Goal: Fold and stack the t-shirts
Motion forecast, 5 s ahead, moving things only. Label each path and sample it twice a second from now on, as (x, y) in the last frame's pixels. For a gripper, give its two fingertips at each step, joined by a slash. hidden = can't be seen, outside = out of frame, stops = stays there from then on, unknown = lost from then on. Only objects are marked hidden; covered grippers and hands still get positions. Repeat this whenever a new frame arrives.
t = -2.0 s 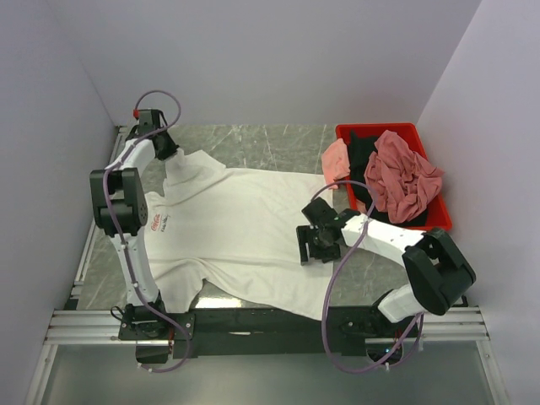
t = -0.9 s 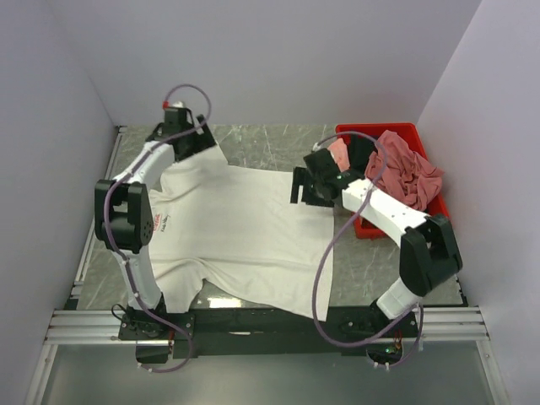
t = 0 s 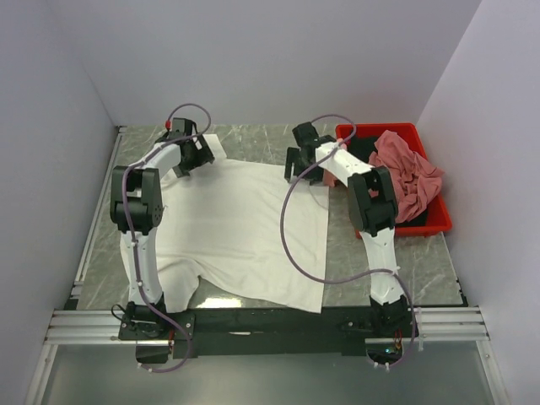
white t-shirt with red print: (224, 224) (218, 215) (218, 215) (218, 215) (218, 215) (218, 215) (218, 215) (218, 214) (219, 211) (222, 206) (223, 205)
robot's left gripper: (188, 174)/(210, 163) (188, 162)/(208, 150) (191, 132)/(211, 122) (189, 141)/(208, 129) (201, 130)/(215, 116) (197, 114)/(213, 100) (171, 165)/(192, 149) (168, 201)/(188, 184) (169, 205)/(188, 188) (173, 201)/(192, 184) (167, 207)/(186, 186)
robot's right gripper: (290, 181)/(310, 184) (285, 167)/(303, 170) (287, 154)/(306, 155) (289, 177)/(308, 179) (296, 180)/(315, 182) (298, 180)/(319, 182) (292, 203)/(314, 203) (292, 194)/(312, 194) (292, 184)/(311, 184) (297, 169)/(316, 169) (294, 166)/(315, 164)

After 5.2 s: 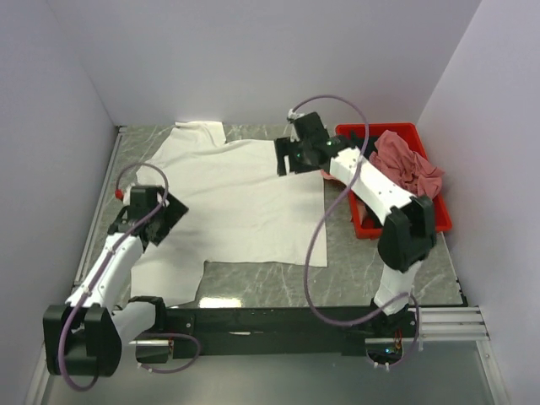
robot's left gripper: (168, 231)/(186, 210) (190, 253)/(210, 234) (200, 247)/(222, 229) (206, 285)/(227, 264) (207, 299)/(221, 282) (197, 288)/(203, 279) (187, 278)/(187, 278) (179, 270)/(179, 270) (178, 264)/(178, 264) (176, 269)/(176, 269) (180, 272)/(180, 272)
robot's right gripper: (279, 172)/(301, 168) (281, 216)/(302, 213) (288, 225)/(309, 224) (287, 224)/(308, 222) (286, 225)/(306, 223) (286, 225)/(307, 223) (297, 240)/(318, 238) (309, 266)/(330, 267) (316, 264)/(324, 264) (318, 270)/(318, 270) (320, 280)/(321, 280)

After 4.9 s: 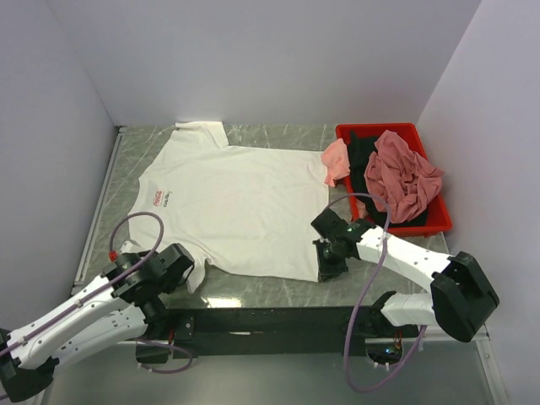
white t-shirt with red print: (227, 209) (227, 206) (229, 197) (231, 191) (231, 188) stops
robot's left gripper: (180, 273)/(180, 273) (171, 244)/(171, 244) (175, 205)/(175, 205) (184, 174)/(184, 174) (190, 168)/(190, 168) (179, 169)/(179, 169) (174, 164)/(194, 147) (164, 186)/(184, 167) (158, 200)/(176, 180) (159, 203)/(177, 183) (157, 213)/(174, 192)
robot's right gripper: (320, 280)/(320, 280) (317, 261)/(318, 261) (320, 232)/(320, 232) (321, 214)/(322, 214) (320, 207)/(321, 207) (322, 201)/(323, 201) (314, 189)/(329, 193) (286, 207)/(304, 206) (260, 204)/(277, 204) (259, 188)/(273, 183) (257, 196)/(267, 188)

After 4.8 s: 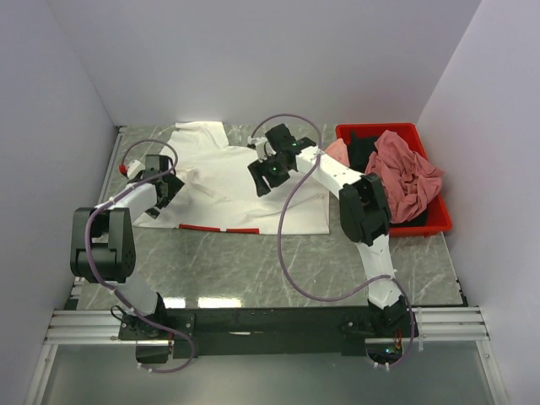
white t-shirt with red print: (230, 186) (230, 186) (230, 186) (230, 186) (230, 186) (230, 186) (229, 189) (229, 203) stops
robot's left gripper: (158, 210)/(175, 189) (153, 217)/(170, 196) (152, 218)/(168, 197) (150, 219)/(167, 198) (149, 216)/(165, 195) (160, 212)/(176, 190) (154, 218)/(166, 195) (141, 247)/(153, 220) (146, 235)/(157, 209) (149, 230)/(161, 205) (149, 230)/(162, 206)
robot's right gripper: (259, 195)/(270, 187) (259, 202)/(265, 197) (261, 203)/(261, 203) (264, 195)/(264, 195) (259, 187)/(278, 180) (290, 212)/(310, 210) (296, 228)/(317, 228) (302, 257)/(323, 257) (315, 221)/(334, 221) (316, 218)/(327, 218) (316, 220)/(321, 220)

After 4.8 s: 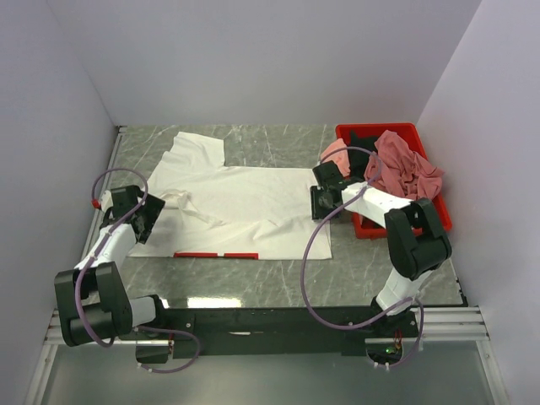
robot's left gripper: (149, 230)/(161, 205) (149, 231)/(161, 206) (150, 233)/(163, 209) (149, 233)/(162, 209) (149, 233)/(162, 209) (149, 233)/(162, 208) (149, 233)/(162, 209) (148, 233)/(161, 208) (158, 217)/(173, 194) (174, 203)/(186, 189) (184, 199)/(185, 198)
robot's right gripper: (315, 219)/(324, 219) (318, 221)/(318, 221) (324, 222)/(324, 222) (319, 218)/(325, 218) (316, 217)/(324, 217) (321, 217)/(321, 217) (328, 217)/(328, 217) (318, 215)/(338, 215) (294, 230)/(316, 228) (293, 240)/(315, 237) (294, 241)/(316, 239)

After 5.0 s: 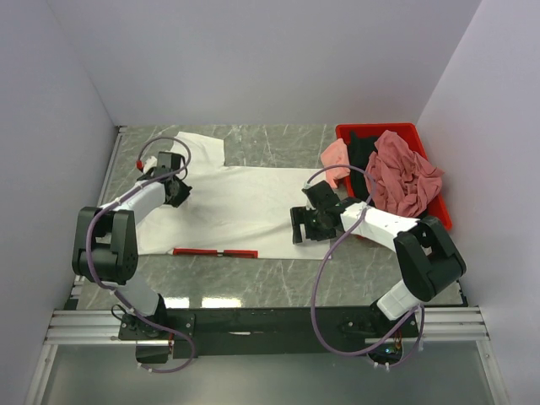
robot's left gripper: (184, 198)/(185, 198) (192, 185)/(192, 185) (207, 186)/(207, 185) (203, 184)/(210, 179) (183, 180)/(205, 165) (163, 177)/(177, 167) (171, 176)/(173, 174) (170, 175)/(170, 175) (165, 170)/(165, 170) (154, 169)/(170, 158) (151, 173)/(173, 156)

